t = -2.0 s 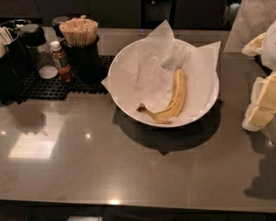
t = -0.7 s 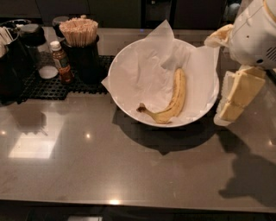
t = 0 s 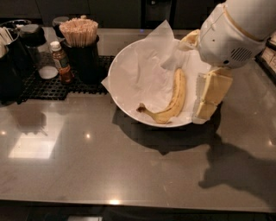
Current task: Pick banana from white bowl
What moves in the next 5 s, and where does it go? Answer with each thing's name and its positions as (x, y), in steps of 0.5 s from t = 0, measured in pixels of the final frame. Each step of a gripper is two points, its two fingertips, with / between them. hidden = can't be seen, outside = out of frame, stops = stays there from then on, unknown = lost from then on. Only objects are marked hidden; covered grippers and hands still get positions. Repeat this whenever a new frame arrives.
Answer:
robot gripper: (179, 47)/(197, 121) (170, 48)/(188, 117) (163, 51)/(181, 115) (158, 55)/(179, 116) (156, 61)/(176, 115) (157, 71)/(171, 109) (159, 86)/(163, 95) (160, 88)/(163, 95) (161, 87)/(169, 103) (161, 80)/(175, 109) (161, 81)/(176, 110)

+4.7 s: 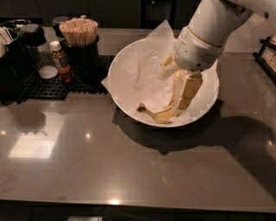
robot gripper: (160, 78)/(177, 111) (162, 82)/(176, 110) (161, 85)/(175, 111) (159, 88)/(175, 115) (157, 90)/(174, 118) (157, 85)/(174, 112) (158, 84)/(174, 111) (159, 86)/(176, 112) (160, 89)/(177, 116) (159, 92)/(176, 117) (158, 95)/(175, 119)

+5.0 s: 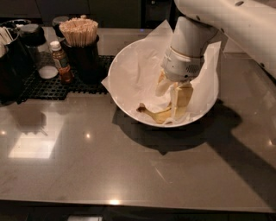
yellow banana: (172, 103) (172, 103) (172, 104) (171, 105) (172, 105) (174, 100) (176, 93) (177, 88) (177, 91) (177, 97) (177, 101)
white paper liner: (164, 79) (164, 79) (163, 79) (163, 80) (164, 80) (169, 77) (173, 74) (175, 72) (175, 73) (174, 76) (174, 78)
robot gripper: (158, 95)/(175, 119) (159, 98)/(175, 122) (160, 102)/(174, 123) (161, 106)/(173, 123) (163, 109)/(171, 123) (163, 103)/(170, 116) (162, 97)/(169, 110) (162, 92)/(168, 106) (163, 95)/(169, 108) (165, 102)/(171, 113) (166, 105)/(171, 116)

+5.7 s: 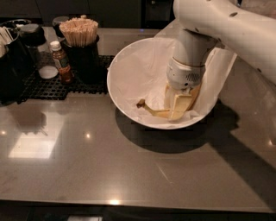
yellow banana: (176, 104) (176, 104) (174, 105) (172, 106) (171, 105) (172, 104) (174, 105) (176, 104) (179, 103) (186, 96) (192, 89)
white paper liner: (173, 79) (173, 79) (168, 79) (163, 79) (163, 79) (166, 79) (170, 80) (172, 80) (176, 79) (181, 74) (186, 70)
robot gripper: (167, 108)/(172, 120) (167, 108)/(172, 119) (165, 104)/(174, 120) (164, 100)/(176, 121) (164, 103)/(172, 119) (165, 105)/(170, 117) (166, 107)/(171, 118) (167, 107)/(171, 118) (170, 106)/(174, 117) (176, 97)/(178, 110) (182, 87)/(182, 103)

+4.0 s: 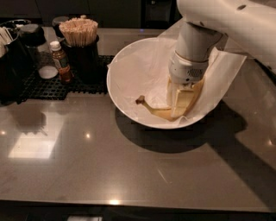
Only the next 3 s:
yellow banana: (179, 103) (186, 96) (192, 89) (192, 81) (178, 69) (186, 71) (199, 88)
white paper liner: (176, 79) (181, 74) (186, 70) (185, 73) (173, 92) stops
robot gripper: (170, 106)/(174, 117) (176, 97)/(178, 110) (182, 87)/(182, 103) (180, 78)/(182, 95) (163, 69)/(173, 86) (170, 69)/(181, 92) (183, 85)/(194, 109)

